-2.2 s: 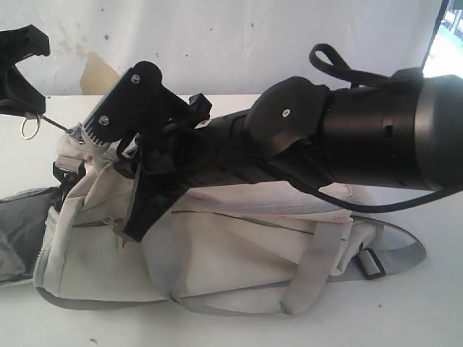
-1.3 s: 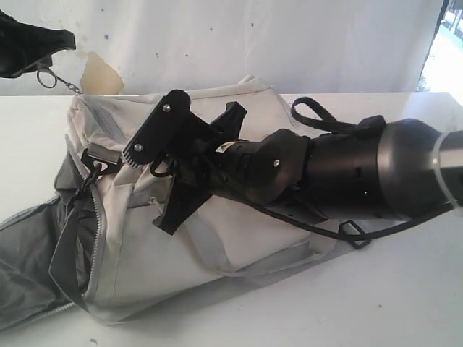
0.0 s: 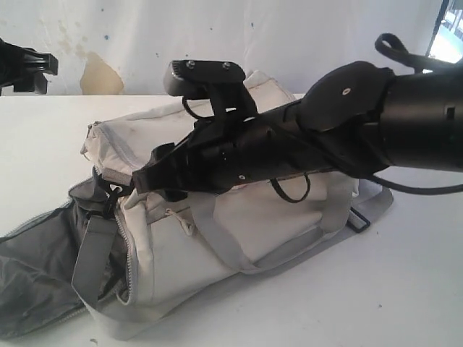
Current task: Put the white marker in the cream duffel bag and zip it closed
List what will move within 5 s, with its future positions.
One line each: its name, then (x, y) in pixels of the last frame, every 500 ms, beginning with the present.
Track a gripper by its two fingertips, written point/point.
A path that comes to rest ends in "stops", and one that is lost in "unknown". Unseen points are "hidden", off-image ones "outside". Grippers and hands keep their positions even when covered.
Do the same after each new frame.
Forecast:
robot's left gripper: outside/(49, 88) outside/(0, 98) outside outside outside outside outside outside outside stops
robot's right gripper: (139, 181)/(179, 171) (217, 161)/(246, 157) (314, 149)/(331, 150) (402, 143)/(410, 143) (429, 173)/(429, 173) (447, 165)/(447, 165) outside outside outside outside outside

